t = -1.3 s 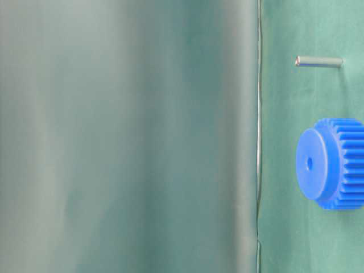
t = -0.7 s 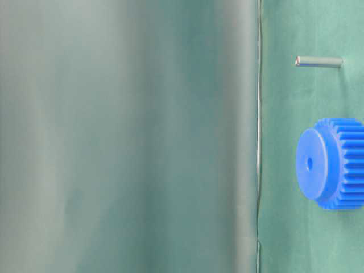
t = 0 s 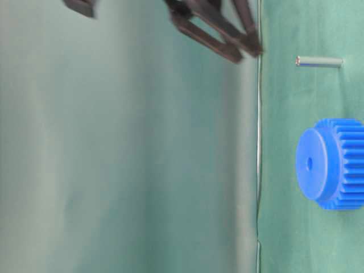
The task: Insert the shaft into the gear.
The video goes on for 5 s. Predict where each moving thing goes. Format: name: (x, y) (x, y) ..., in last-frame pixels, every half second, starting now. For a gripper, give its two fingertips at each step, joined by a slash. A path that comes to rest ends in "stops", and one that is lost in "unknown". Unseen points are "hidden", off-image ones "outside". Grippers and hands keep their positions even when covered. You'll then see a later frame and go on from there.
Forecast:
silver metal shaft: (319, 61) (319, 61) (319, 62) (297, 65) (245, 71) (227, 102) (229, 147) (246, 163) (294, 164) (321, 162) (324, 161)
black robot gripper: (258, 55)/(238, 61) (310, 61)/(287, 64) (311, 66)/(294, 68) (283, 69)/(278, 70) (231, 75)/(227, 77) (212, 106)/(209, 107) (213, 152)/(211, 152) (229, 168)/(226, 169) (278, 170)/(273, 170) (305, 167)/(299, 168) (308, 166)/(301, 166)

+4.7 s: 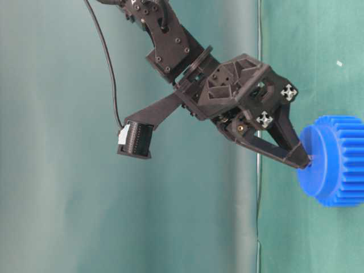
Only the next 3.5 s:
black robot gripper: (307, 165)/(301, 166) (312, 166)/(296, 164) (269, 163)/(251, 159) (173, 117)/(167, 120) (133, 61)/(126, 70) outside outside outside

